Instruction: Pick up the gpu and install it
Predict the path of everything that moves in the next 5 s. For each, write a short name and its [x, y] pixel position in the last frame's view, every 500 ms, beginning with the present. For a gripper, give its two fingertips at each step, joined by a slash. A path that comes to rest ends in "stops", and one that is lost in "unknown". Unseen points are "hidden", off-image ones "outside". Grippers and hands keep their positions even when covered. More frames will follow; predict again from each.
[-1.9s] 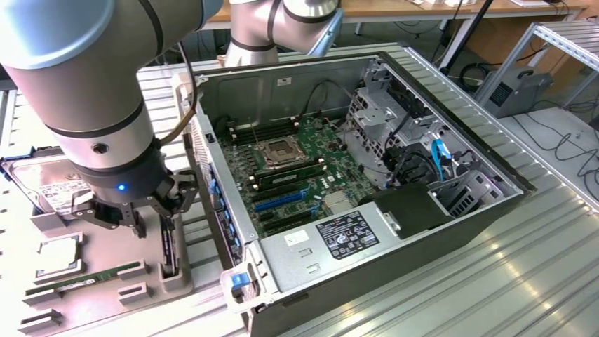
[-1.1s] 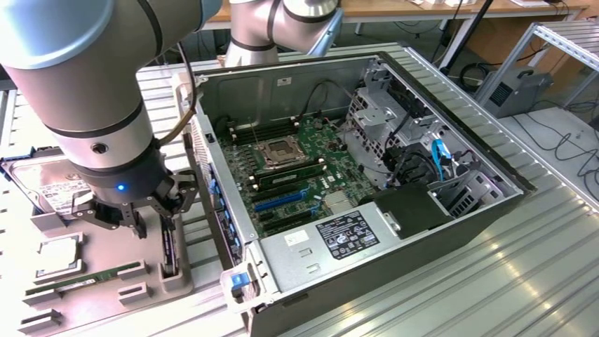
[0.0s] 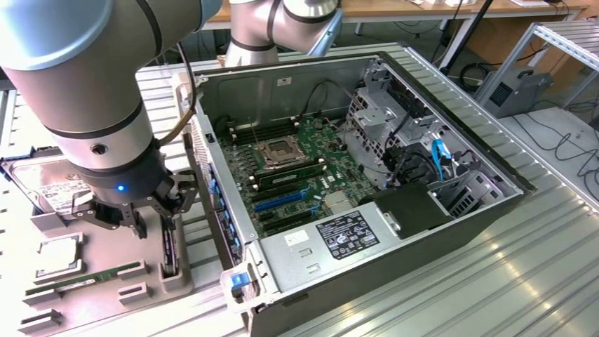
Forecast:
gripper: [168, 227]/[143, 234] [168, 225]/[142, 231] [174, 223]/[149, 229] [178, 223]/[153, 228] [178, 222]/[153, 227] [177, 221]/[153, 226] [177, 221]/[153, 226] [177, 221]/[153, 226] [171, 223]/[159, 225] stops

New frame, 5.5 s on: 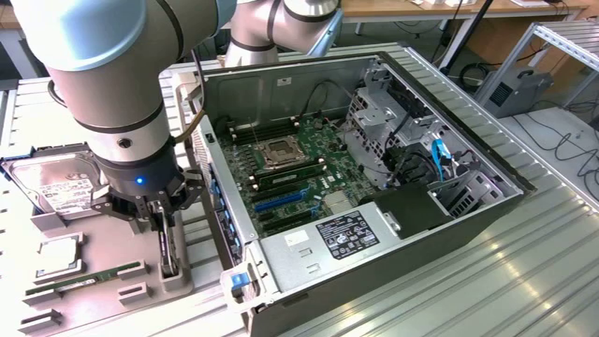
gripper: [171, 223]/[159, 225] [171, 221]/[159, 224] [170, 220]/[158, 223] [170, 219]/[158, 221] [169, 217]/[157, 220] [169, 216]/[157, 219] [168, 214]/[156, 217] stops

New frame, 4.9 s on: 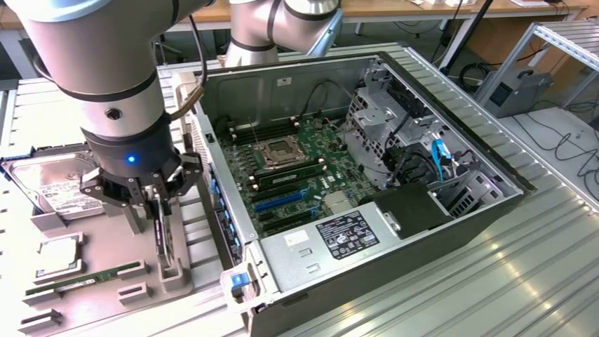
graphics card: [164, 230] [163, 229] [163, 228] [162, 227] [161, 225] [161, 224] [160, 223] [160, 222] [159, 220] stops
gripper: [167, 211]/[155, 213] [167, 210]/[154, 212] [166, 209]/[154, 211] [166, 207]/[153, 210] [165, 206]/[153, 208] [165, 204]/[152, 207] [165, 203]/[152, 206] [164, 202]/[151, 204] [164, 200]/[151, 203] stops

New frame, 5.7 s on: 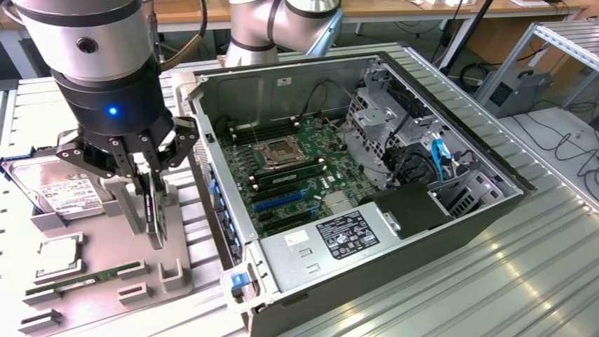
graphics card: [154, 207] [151, 198] [147, 188] [146, 183] [145, 181] [144, 179] [144, 176] [143, 173] [142, 170] stops
gripper: [159, 187]/[145, 189] [155, 174]/[140, 177] [152, 164]/[137, 167] [151, 162]/[136, 164] [150, 159]/[135, 162] [150, 157]/[134, 159] [149, 154]/[133, 157] [148, 151]/[132, 153] [147, 149]/[131, 151] [146, 146]/[130, 149] [146, 144]/[129, 146]

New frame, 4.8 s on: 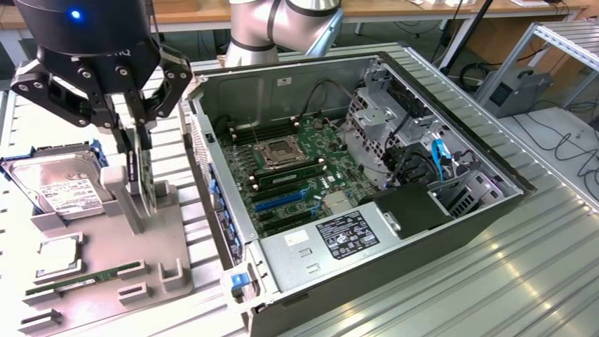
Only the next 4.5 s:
graphics card: [140, 167] [140, 165] [139, 162] [139, 160] [138, 159] [137, 157] [136, 154] [135, 152] [133, 149] [132, 146]
gripper: [146, 145]/[129, 147] [145, 142]/[128, 145] [144, 139]/[127, 142] [143, 137]/[126, 139] [143, 135]/[125, 137] [142, 132]/[124, 134] [141, 129]/[123, 131] [140, 127]/[122, 129] [139, 123]/[121, 126] [138, 121]/[120, 123]

